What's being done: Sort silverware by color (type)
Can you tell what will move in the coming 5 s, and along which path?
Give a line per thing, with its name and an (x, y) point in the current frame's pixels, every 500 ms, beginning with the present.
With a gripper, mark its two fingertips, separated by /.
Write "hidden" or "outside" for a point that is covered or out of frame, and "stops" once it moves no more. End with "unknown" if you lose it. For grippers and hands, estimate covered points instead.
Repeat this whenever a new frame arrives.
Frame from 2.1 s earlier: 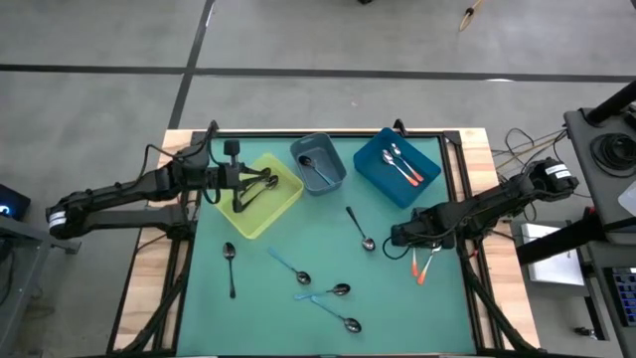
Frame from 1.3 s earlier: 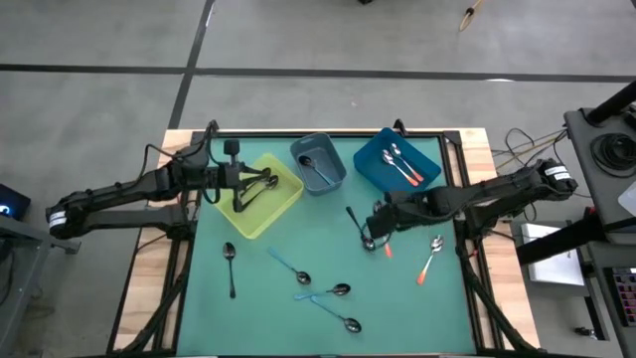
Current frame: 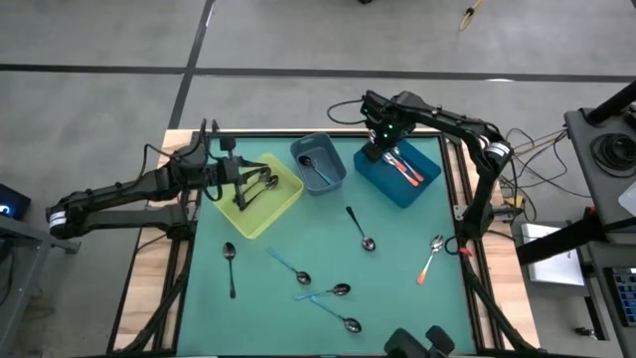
orange-handled spoon: (388, 151) (389, 159) (391, 166) (393, 171) (393, 172) (393, 172) hidden (394, 172) stops
robot's left gripper: (267, 165)/(267, 165) (267, 163)/(267, 163) (267, 162)/(267, 162) (267, 162)/(267, 162) (267, 162)/(267, 162) (268, 163)/(268, 163) (268, 164)/(268, 164) (266, 197)/(266, 197) (257, 236)/(257, 236) (242, 271)/(242, 271) (227, 271)/(227, 271)
robot's right gripper: (383, 150)/(383, 150) (387, 163)/(387, 163) (390, 170)/(390, 170) (390, 172)/(390, 172) (388, 171)/(390, 169) (385, 166)/(389, 162) (365, 168)/(368, 165) (358, 185)/(359, 182) stops

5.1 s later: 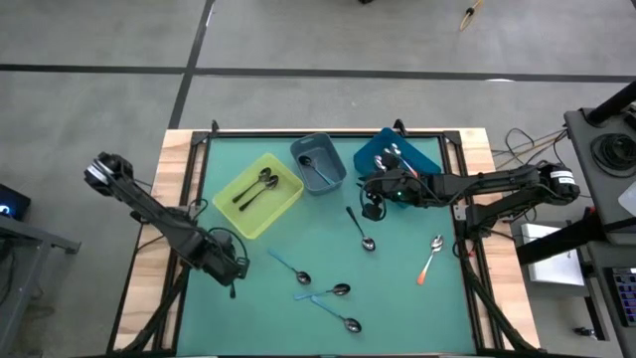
black spoon: (231, 268) (231, 268) (231, 268) (231, 268) (228, 281) (230, 302) (266, 247) (264, 213) (263, 193) stops
robot's left gripper: (227, 271)/(227, 271) (222, 267)/(230, 268) (224, 267)/(236, 269) (227, 268)/(233, 269) (228, 279)/(229, 279) (231, 301)/(231, 301) (267, 248)/(267, 248) (267, 205)/(267, 205) (263, 194)/(263, 194) stops

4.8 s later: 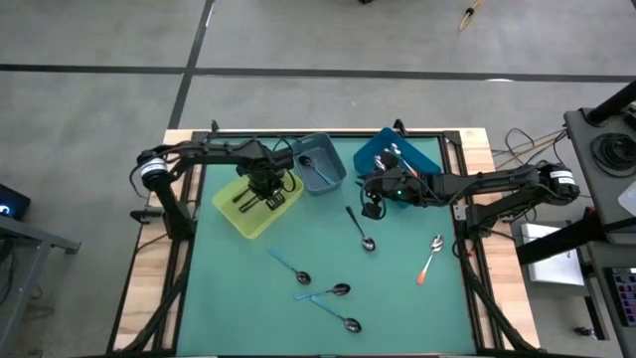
robot's left gripper: (264, 197)/(264, 197) (264, 195)/(264, 195) (263, 194)/(265, 196) (264, 192)/(266, 195) (274, 205)/(275, 208) (283, 235)/(283, 239) (285, 248)/(284, 258) (293, 261)/(290, 272) (292, 262)/(288, 272) (291, 265)/(289, 271) (291, 266)/(291, 266)

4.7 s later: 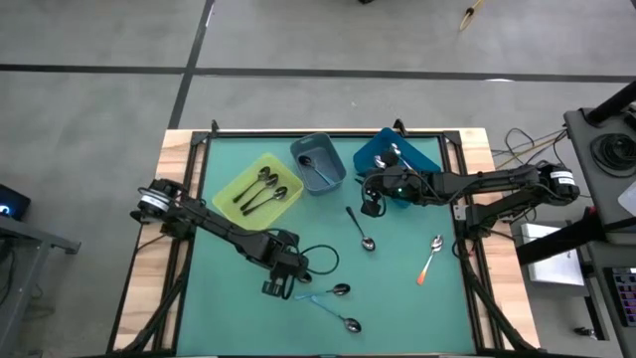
blue-handled spoon: (291, 266) (294, 255) (294, 214) (295, 177) (296, 168) (298, 166) (302, 165) (305, 166) (313, 168) (318, 178) (316, 185)
robot's left gripper: (290, 267)/(290, 268) (294, 262)/(294, 262) (298, 218)/(298, 218) (298, 167)/(298, 167) (295, 162)/(295, 162) (295, 158)/(295, 158) (301, 161)/(301, 161) (303, 162)/(304, 163) (301, 165)/(305, 171) (300, 188)/(301, 196) (308, 195)/(309, 206)
robot's right gripper: (355, 179)/(356, 176) (355, 179)/(356, 176) (349, 179)/(350, 175) (330, 180)/(331, 177) (314, 174)/(316, 170) (309, 162)/(316, 152) (306, 155)/(310, 148) (308, 152)/(308, 152) (313, 148)/(313, 148) (317, 182)/(317, 182) (313, 186)/(313, 186)

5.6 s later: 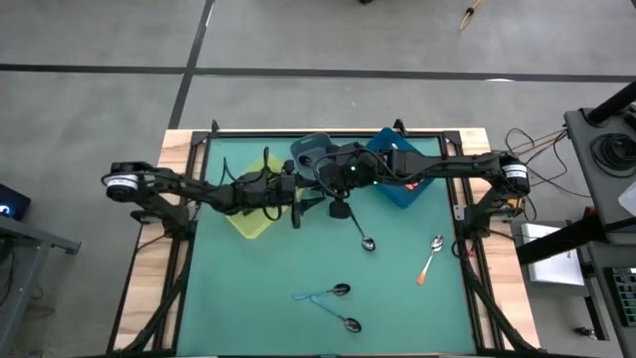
blue-handled spoon: (316, 185) (316, 184) (315, 183) (312, 177) (309, 170) (307, 166) (308, 165) (310, 164) (318, 163) (320, 158) (318, 164)
robot's left gripper: (323, 183)/(325, 197) (326, 190)/(326, 191) (324, 185)/(324, 185) (319, 173)/(319, 173) (304, 149)/(304, 149) (304, 149)/(304, 149) (305, 150)/(305, 150) (299, 146)/(304, 154) (267, 130)/(278, 142) (252, 126)/(263, 137) (246, 125)/(258, 136)
robot's right gripper: (312, 188)/(312, 187) (312, 189)/(312, 188) (312, 185)/(312, 175) (317, 173)/(319, 163) (317, 171)/(320, 162) (304, 163)/(309, 157) (306, 156)/(306, 156) (310, 152)/(310, 152) (312, 140)/(312, 140) (310, 151)/(310, 151) (312, 160)/(312, 160)

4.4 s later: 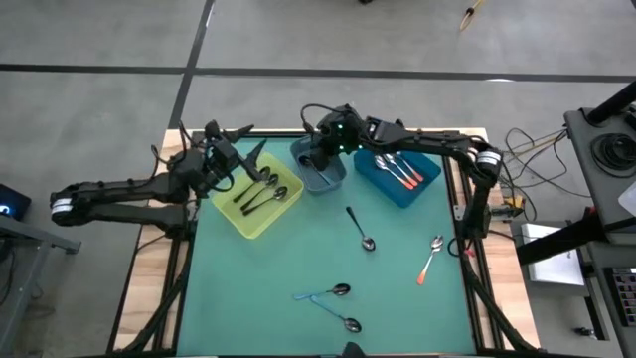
robot's left gripper: (254, 126)/(265, 137) (248, 126)/(260, 137) (242, 125)/(254, 135) (240, 125)/(252, 135) (243, 127)/(255, 138) (268, 159)/(274, 172) (293, 174)/(295, 189) (319, 181)/(321, 195) (339, 199)/(338, 214) (355, 209)/(351, 223) (362, 221)/(357, 234)
robot's right gripper: (311, 146)/(311, 146) (311, 158)/(311, 158) (313, 163)/(313, 163) (313, 160)/(315, 158) (309, 160)/(311, 157) (315, 178)/(316, 175) (333, 214)/(333, 210) (346, 206)/(346, 202) (354, 207)/(354, 204) (367, 214)/(366, 211) (373, 213)/(372, 210)

